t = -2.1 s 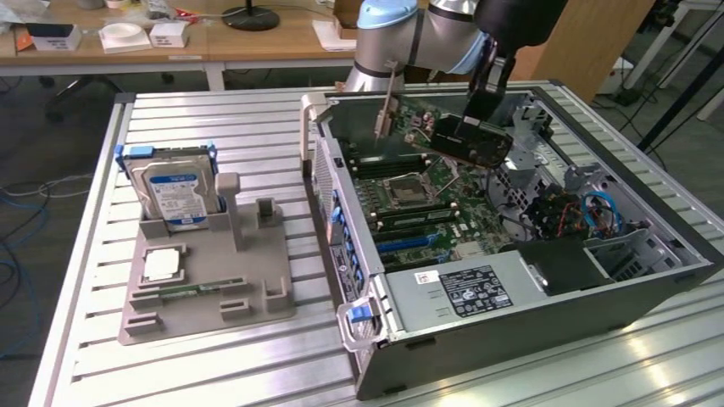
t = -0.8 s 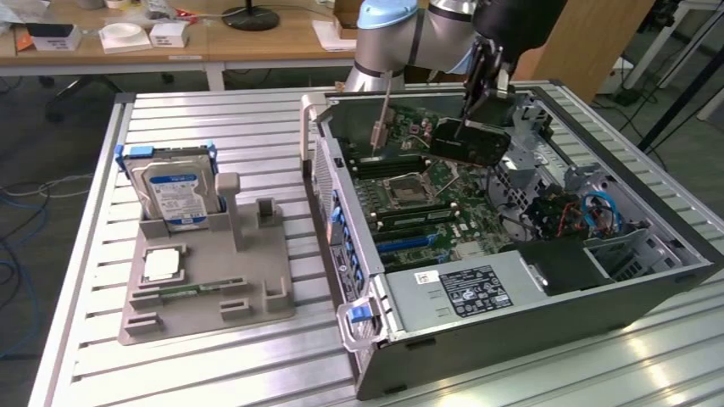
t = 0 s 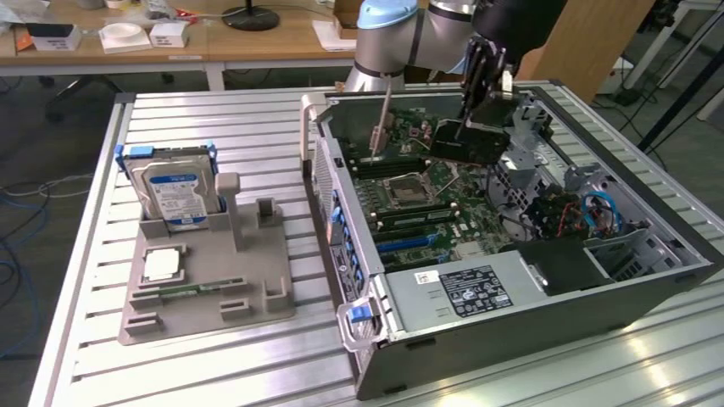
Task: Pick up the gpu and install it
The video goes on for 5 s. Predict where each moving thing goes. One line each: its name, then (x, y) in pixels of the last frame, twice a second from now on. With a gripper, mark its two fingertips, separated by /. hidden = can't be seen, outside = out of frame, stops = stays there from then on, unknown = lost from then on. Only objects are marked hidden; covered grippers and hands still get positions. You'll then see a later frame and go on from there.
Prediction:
graphics card: (440, 136) (440, 138) (440, 140) (440, 142) (440, 144) (440, 149) (439, 154) (439, 159) (438, 168) (437, 177) (435, 185)
gripper: (461, 132)/(462, 141) (459, 133)/(463, 142) (459, 134)/(463, 142) (458, 134)/(463, 143) (460, 135)/(465, 143) (464, 137)/(470, 145) (462, 142)/(467, 151) (460, 148)/(465, 157) (457, 156)/(462, 165) (458, 169)/(463, 178) (455, 175)/(460, 184)

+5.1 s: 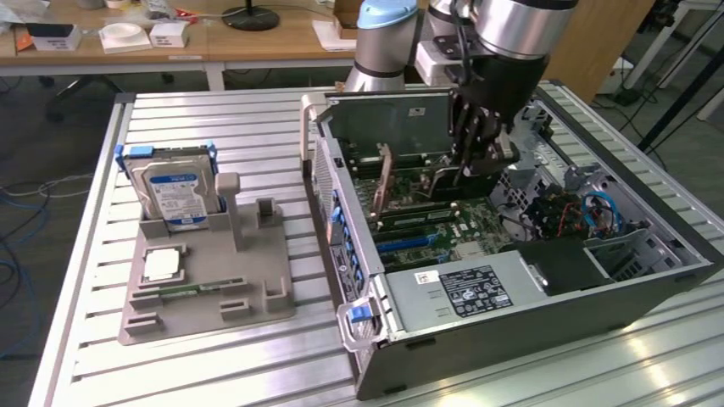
graphics card: (434, 187) (433, 190) (431, 194) (429, 197) (427, 202) (423, 206) (418, 211) (416, 215) (414, 217) (411, 219) (408, 221)
gripper: (455, 176)/(460, 185) (452, 181)/(457, 190) (451, 183)/(456, 192) (449, 187)/(454, 196) (447, 192)/(452, 201) (441, 197)/(446, 206) (436, 202)/(440, 211) (433, 206)/(438, 215) (432, 209)/(436, 219) (429, 211)/(433, 220) (426, 212)/(430, 221)

